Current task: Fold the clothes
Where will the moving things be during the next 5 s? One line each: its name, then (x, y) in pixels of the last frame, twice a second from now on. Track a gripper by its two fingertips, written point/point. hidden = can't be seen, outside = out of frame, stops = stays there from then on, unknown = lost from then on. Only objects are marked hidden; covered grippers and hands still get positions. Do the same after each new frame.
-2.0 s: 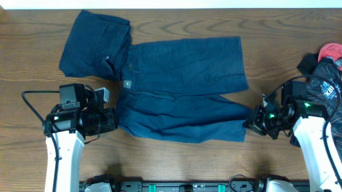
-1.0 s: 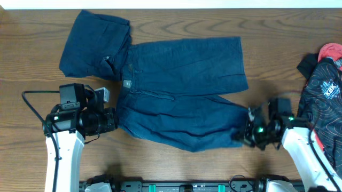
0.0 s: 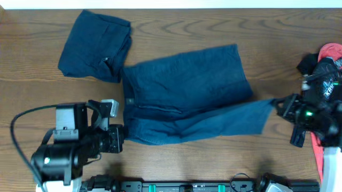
navy blue shorts: (190, 98) (208, 96) (202, 90) (197, 90) (192, 90) (190, 90) (189, 90) (192, 92) (195, 93) stops
robot's left gripper: (126, 131)/(127, 131) (126, 119)/(127, 119) (129, 95)/(130, 95) (124, 87)/(124, 87) (109, 94)/(127, 92) (121, 89)/(132, 87) (138, 97)/(138, 97) (130, 103)/(132, 103) (148, 102)/(157, 102) (150, 118)/(156, 119) (136, 129)/(138, 129)
robot's right gripper: (274, 100)/(274, 100) (276, 64)/(276, 64) (252, 40)/(252, 40) (243, 49)/(243, 49) (246, 61)/(254, 65) (232, 71)/(237, 72) (238, 92)/(238, 92) (253, 105)/(253, 105) (251, 70)/(251, 70) (224, 75)/(224, 75) (229, 68)/(229, 68)

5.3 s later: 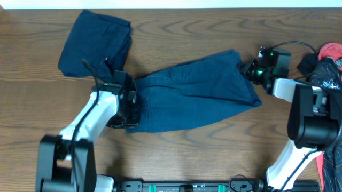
navy blue shorts: (195, 95) (194, 96) (192, 97) (192, 98) (193, 99) (194, 100) (195, 101) (195, 102) (195, 102) (193, 104) (190, 108)
robot's left gripper: (130, 126)/(133, 126) (149, 90)/(154, 91) (168, 84)/(172, 84) (146, 73)/(149, 73) (147, 87)/(152, 87) (153, 112)/(154, 112) (131, 124)/(132, 124) (143, 105)/(145, 105) (170, 106)/(171, 106) (158, 130)/(159, 130) (157, 115)/(159, 116)
robot's right gripper: (238, 66)/(238, 66) (217, 92)/(218, 93) (207, 107)/(207, 107) (215, 115)/(215, 115) (210, 96)/(210, 96) (207, 87)/(207, 87) (216, 78)/(216, 78) (213, 81)/(213, 81) (199, 98)/(199, 98) (208, 81)/(208, 81) (228, 85)/(228, 85)

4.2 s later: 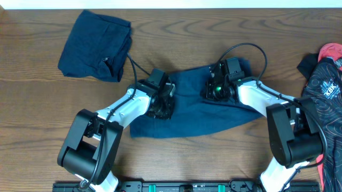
navy blue shorts: (195, 102) (192, 106) (189, 109) (186, 112) (185, 113) (188, 113) (186, 114) (184, 116) (180, 116) (179, 116) (192, 112)
robot's left gripper: (168, 116)/(169, 116) (156, 131)/(157, 131) (165, 93)/(167, 93) (169, 94)/(170, 94) (145, 81)/(147, 82) (156, 101)/(160, 102) (151, 129)/(151, 129) (141, 132)/(142, 132) (132, 107)/(147, 105) (127, 112)/(142, 110) (122, 113)/(143, 110)
robot's right gripper: (201, 93)/(201, 93) (213, 78)/(213, 78) (229, 94)/(229, 94) (215, 120)/(217, 120) (226, 120)/(227, 121) (227, 101)/(227, 101) (233, 95)/(233, 95) (242, 92)/(243, 93) (229, 95)/(242, 100) (229, 94)/(229, 94) (254, 88)/(260, 92)

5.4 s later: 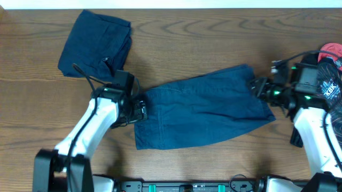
navy blue shorts: (203, 109) (203, 110) (204, 110) (198, 124) (160, 111) (165, 110) (176, 113) (179, 112) (184, 111) (190, 109) (190, 109)
robot's left gripper: (122, 122)/(143, 116) (128, 124)/(147, 116) (148, 117)/(155, 113) (147, 131)/(148, 131) (116, 93)/(117, 93) (158, 93)/(158, 93) (171, 99)/(171, 99) (170, 98)/(171, 98) (172, 99)/(173, 99) (191, 95)/(192, 95) (198, 100)/(201, 100)
robot's right gripper: (244, 84)/(252, 88) (222, 107)/(224, 107) (221, 108)/(222, 109) (224, 107)/(224, 107) (235, 90)/(236, 90) (235, 93)/(236, 93) (237, 100)/(237, 100) (217, 95)/(217, 95) (212, 93)/(212, 93) (213, 94)/(213, 94) (216, 94)/(216, 94)

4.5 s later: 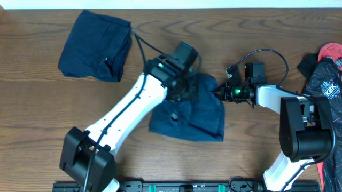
navy blue shorts: (190, 109) (190, 109) (191, 109) (191, 108) (191, 108) (190, 108) (191, 106) (197, 102) (202, 98) (206, 96) (206, 97)
robot's left gripper: (191, 95)/(192, 95) (198, 100)/(201, 100) (189, 103)/(202, 102) (169, 100)/(184, 101) (168, 99)/(184, 100) (169, 98)/(185, 99) (169, 98)/(185, 99) (169, 98)/(185, 99) (168, 97)/(186, 99) (173, 98)/(183, 99) (174, 110)/(183, 111)
robot's right gripper: (213, 94)/(213, 94) (216, 94)/(216, 94) (220, 95)/(222, 96) (220, 100)/(231, 103) (216, 98)/(227, 99) (208, 100)/(216, 99) (218, 89)/(218, 89) (228, 75)/(228, 75) (236, 83)/(245, 85) (220, 117)/(220, 117) (219, 109)/(219, 109)

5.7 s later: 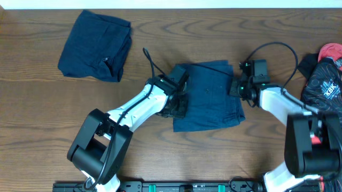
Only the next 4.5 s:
navy blue shorts: (207, 97) (207, 97) (207, 97) (206, 97) (205, 97) (205, 97) (201, 96) (201, 98) stops
robot's left gripper: (174, 114)/(182, 115) (165, 108)/(180, 109) (164, 99)/(185, 100) (165, 102)/(186, 101) (155, 107)/(168, 104) (179, 121)/(179, 121) (162, 108)/(163, 108) (145, 89)/(150, 85) (158, 116)/(170, 108) (175, 120)/(185, 108)
robot's right gripper: (234, 87)/(234, 87) (238, 93)/(238, 93) (222, 103)/(223, 103) (219, 110)/(220, 111) (216, 113)/(218, 113) (230, 77)/(232, 78) (228, 91)/(228, 91) (230, 103)/(231, 104) (228, 92)/(229, 93) (222, 102)/(223, 102)

